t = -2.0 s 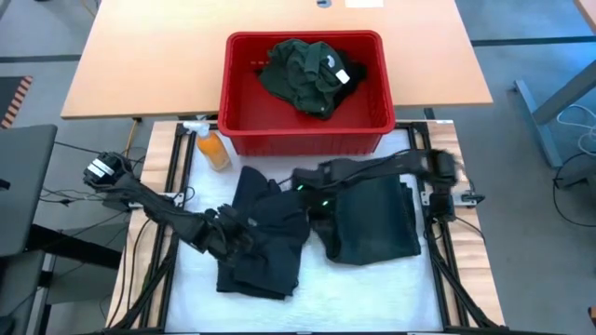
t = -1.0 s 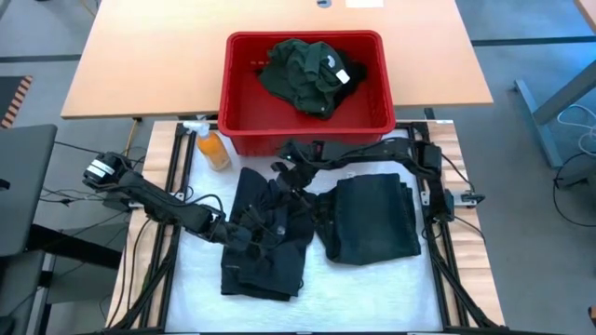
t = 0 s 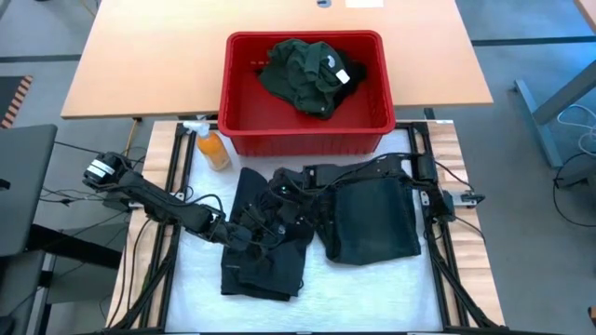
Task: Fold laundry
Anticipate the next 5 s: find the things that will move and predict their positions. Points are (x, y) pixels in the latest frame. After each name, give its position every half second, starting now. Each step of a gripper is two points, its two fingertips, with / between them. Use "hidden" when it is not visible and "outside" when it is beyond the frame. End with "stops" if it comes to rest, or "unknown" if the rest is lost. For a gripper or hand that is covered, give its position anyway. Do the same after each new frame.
dark navy shorts: (267, 237) (266, 238) (264, 238) (264, 238) (262, 236) (257, 235) (252, 236) (248, 236) (247, 235) (249, 232) (251, 229)
robot's left gripper: (273, 230)/(273, 230) (263, 227)/(263, 227) (264, 228)/(264, 228) (266, 228)/(266, 228) (268, 222)/(268, 222) (238, 225)/(238, 225) (217, 215)/(222, 218) (232, 261)/(238, 262) (227, 267)/(239, 269) (232, 265)/(246, 267) (244, 260)/(252, 261)
robot's right gripper: (279, 218)/(277, 216) (260, 182)/(260, 182) (276, 192)/(270, 182) (279, 219)/(270, 212) (267, 188)/(267, 188) (249, 195)/(248, 191) (275, 199)/(273, 187) (297, 204)/(295, 194) stops

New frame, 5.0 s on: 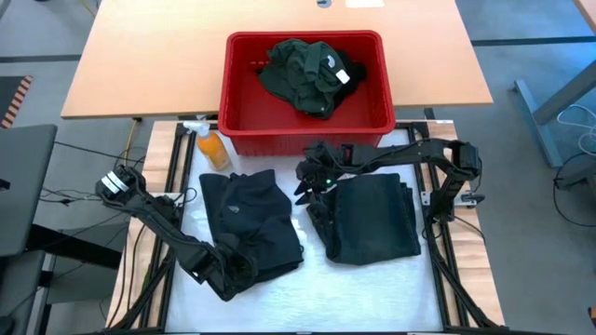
dark navy shorts: (251, 229) (254, 232) (253, 236) (245, 242) (234, 242) (237, 240) (240, 239) (241, 239) (248, 232) (256, 223) (258, 221)
robot's left gripper: (244, 260)/(252, 261) (259, 246)/(260, 246) (249, 282)/(249, 282) (211, 286)/(211, 286) (171, 261)/(171, 261) (175, 225)/(175, 225) (180, 220)/(181, 221) (182, 220)/(182, 221) (182, 222)/(182, 222) (177, 220)/(178, 221) (175, 221)/(176, 222)
robot's right gripper: (296, 205)/(295, 195) (296, 207)/(294, 197) (297, 209)/(295, 200) (287, 218)/(284, 207) (272, 225)/(271, 216) (302, 236)/(299, 232) (300, 235)/(295, 227) (300, 239)/(296, 230) (304, 223)/(304, 222) (325, 209)/(325, 207) (318, 214)/(315, 206)

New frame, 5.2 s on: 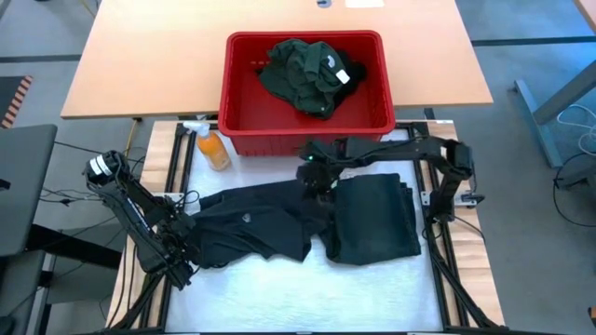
dark navy shorts: (258, 221) (258, 221) (258, 221) (256, 221) (257, 221) (260, 221) (262, 222) (263, 222) (264, 217) (259, 210) (256, 208)
robot's left gripper: (175, 221)/(176, 222) (175, 222)/(176, 222) (178, 220)/(178, 220) (178, 220)/(179, 220) (186, 214)/(186, 214) (188, 211)/(189, 211) (188, 211)/(189, 211) (193, 215)/(194, 215) (205, 204)/(205, 204) (195, 187)/(196, 188) (196, 178)/(199, 185)
robot's right gripper: (304, 210)/(301, 202) (288, 213)/(286, 204) (276, 225)/(275, 219) (282, 194)/(282, 194) (303, 190)/(303, 189) (299, 210)/(299, 198) (295, 210)/(295, 198) (303, 209)/(303, 208) (307, 183)/(307, 183) (311, 183)/(311, 180) (312, 172)/(313, 169)

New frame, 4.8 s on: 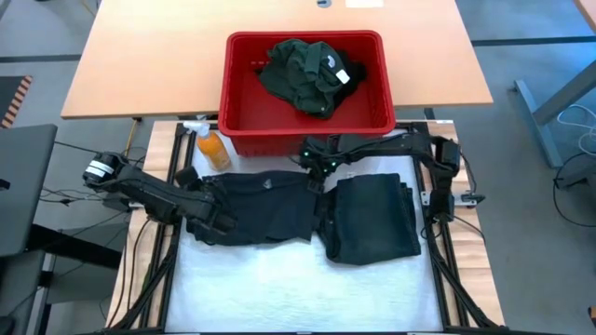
dark navy shorts: (256, 207) (256, 208) (256, 208) (256, 208) (256, 208) (258, 212) (269, 217) (298, 225) (288, 225) (276, 221) (272, 218)
robot's left gripper: (194, 181)/(197, 186) (201, 178)/(206, 186) (232, 208)/(236, 216) (231, 210)/(235, 218) (231, 211)/(235, 218) (231, 211)/(236, 219) (250, 217)/(255, 224) (277, 230)/(282, 235) (248, 206)/(251, 209) (234, 212)/(236, 213) (263, 232)/(263, 232)
robot's right gripper: (311, 177)/(312, 174) (322, 184)/(322, 180) (319, 207)/(316, 204) (321, 196)/(310, 188) (323, 190)/(312, 183) (309, 200)/(300, 195) (315, 210)/(314, 210) (326, 223)/(325, 222) (297, 223)/(296, 223) (270, 203)/(269, 203) (277, 205)/(276, 204)

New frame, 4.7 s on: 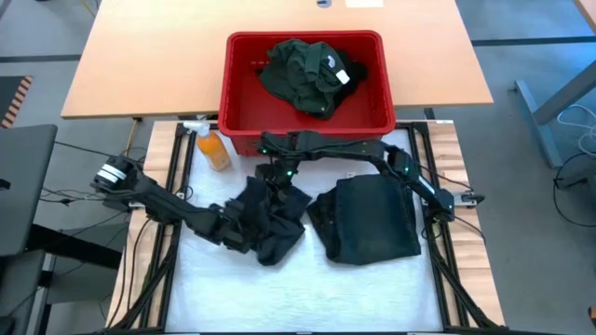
dark navy shorts: (271, 219) (273, 218) (275, 218) (277, 218) (277, 217) (277, 217) (277, 217) (277, 217) (275, 215) (267, 213) (257, 215)
robot's left gripper: (245, 220)/(246, 221) (259, 227)/(259, 227) (249, 201)/(249, 201) (263, 210)/(263, 210) (284, 209)/(284, 209) (301, 214)/(299, 222) (302, 212)/(301, 221) (298, 218)/(298, 219) (248, 218)/(248, 218) (223, 230)/(223, 230) (210, 231)/(210, 231)
robot's right gripper: (267, 204)/(267, 203) (276, 202)/(275, 201) (268, 204)/(268, 199) (273, 188)/(275, 180) (317, 211)/(317, 201) (336, 220)/(338, 212) (342, 224)/(343, 215) (341, 220)/(342, 211) (328, 218)/(328, 207) (292, 214)/(293, 204) (290, 207)/(291, 203)

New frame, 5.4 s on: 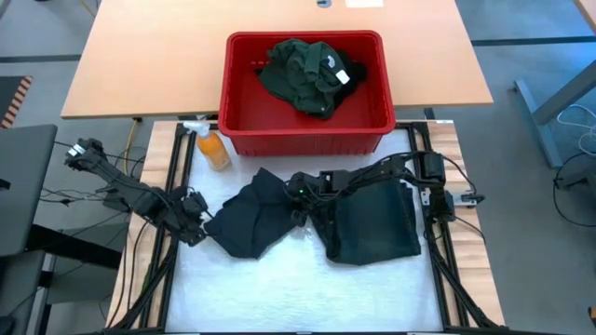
dark navy shorts: (255, 214) (255, 212) (256, 211) (255, 211) (262, 217) (311, 199) (348, 205) (363, 211) stops
robot's left gripper: (201, 216)/(203, 220) (236, 209)/(238, 214) (244, 214)/(249, 220) (244, 216)/(248, 223) (242, 209)/(248, 215) (239, 185)/(245, 191) (239, 180)/(245, 186) (244, 176)/(251, 181) (245, 176)/(251, 180) (260, 179)/(265, 184) (273, 204)/(277, 209)
robot's right gripper: (290, 208)/(290, 207) (284, 194)/(285, 192) (281, 191)/(287, 180) (274, 199)/(283, 187) (277, 206)/(277, 205) (319, 189)/(321, 188) (379, 204)/(381, 204) (393, 212)/(398, 210) (410, 203)/(420, 198) (372, 132)/(380, 127) (324, 89)/(333, 80)

